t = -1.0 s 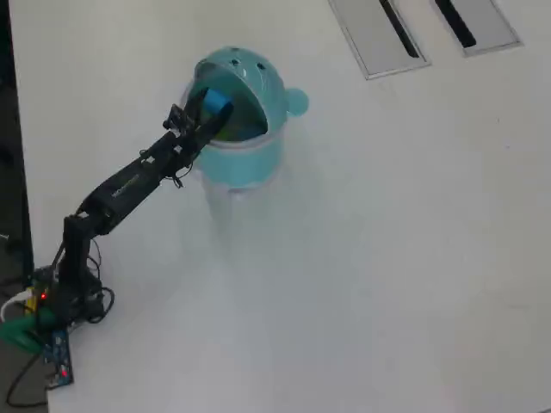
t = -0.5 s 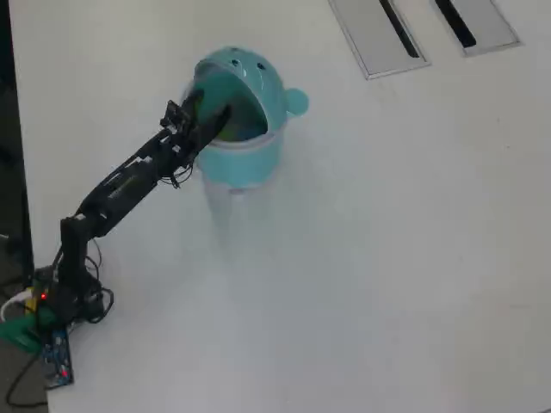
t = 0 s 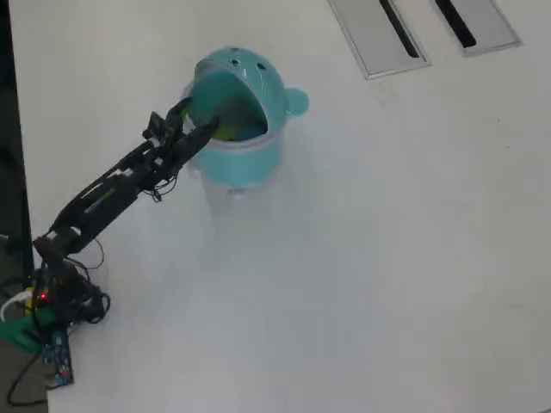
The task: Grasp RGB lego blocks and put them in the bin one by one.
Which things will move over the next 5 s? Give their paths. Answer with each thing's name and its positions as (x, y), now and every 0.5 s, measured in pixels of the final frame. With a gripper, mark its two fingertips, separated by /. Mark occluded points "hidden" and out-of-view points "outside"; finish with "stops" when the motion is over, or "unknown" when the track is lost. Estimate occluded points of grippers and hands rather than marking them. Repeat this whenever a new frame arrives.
gripper: (195, 99)/(212, 112) (175, 104)/(193, 120) (165, 118)/(184, 136) (161, 131)/(178, 152) (163, 152)/(179, 172) (175, 177)/(187, 197) (182, 202)/(190, 220) (179, 222)/(185, 238) (176, 231)/(181, 245) (182, 242)/(182, 251) (187, 262)/(180, 271)

